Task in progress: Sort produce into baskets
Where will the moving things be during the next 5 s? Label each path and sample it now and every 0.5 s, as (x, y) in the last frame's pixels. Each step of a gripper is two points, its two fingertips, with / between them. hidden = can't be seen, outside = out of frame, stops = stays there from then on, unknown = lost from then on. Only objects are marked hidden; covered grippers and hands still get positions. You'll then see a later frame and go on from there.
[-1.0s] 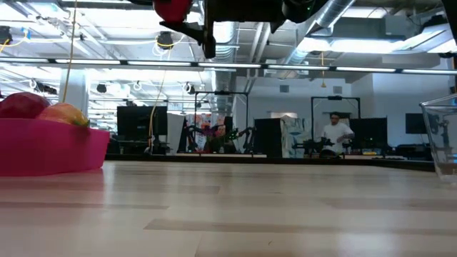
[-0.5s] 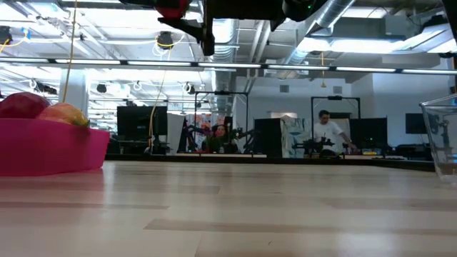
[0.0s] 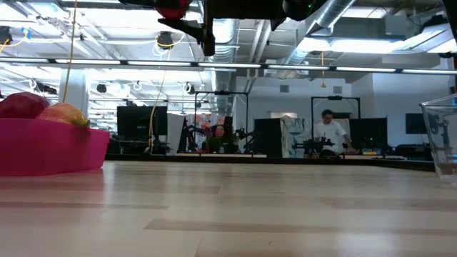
red apple: (172, 1) (172, 1) (171, 6) (154, 14) (113, 46) (88, 69) (81, 91) (83, 106) (86, 115) (88, 118) (89, 119)
yellow-orange fruit: (61, 126) (61, 126) (61, 126) (61, 126) (61, 126) (59, 133) stops
robot's left gripper: (183, 8)/(180, 7) (183, 8)/(180, 7) (181, 14)/(179, 14) (165, 23)/(164, 24) (114, 69)/(103, 68) (96, 84)/(85, 81) (87, 103)/(74, 103) (87, 117)/(68, 121) (88, 120)/(69, 125) (84, 119)/(62, 124) (104, 81)/(89, 78)
robot's right gripper: outside/(161, 20) outside/(161, 21) outside/(165, 29) (180, 14)/(188, 50) (241, 58)/(254, 74) (286, 97)/(299, 104) (277, 77)/(286, 90) (277, 68)/(284, 84) (276, 67)/(283, 84) (278, 59)/(285, 77) (279, 52)/(285, 69)

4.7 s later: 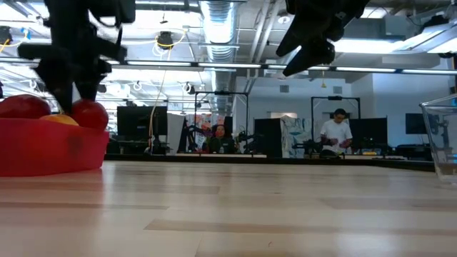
robot's left gripper: (88, 112)/(67, 116) (107, 59)/(99, 48) (128, 32)/(115, 4) (131, 31)/(112, 9) (121, 45)/(106, 29) (121, 57)/(101, 45) (124, 63)/(110, 56) (125, 65)/(113, 59) stops
robot's right gripper: (277, 56)/(284, 75) (291, 34)/(293, 47) (338, 58)/(338, 58) (353, 54)/(353, 55) (361, 65)/(361, 66) (358, 82)/(358, 83) (359, 84)/(358, 84) (357, 80)/(356, 80) (355, 72)/(354, 72) stops

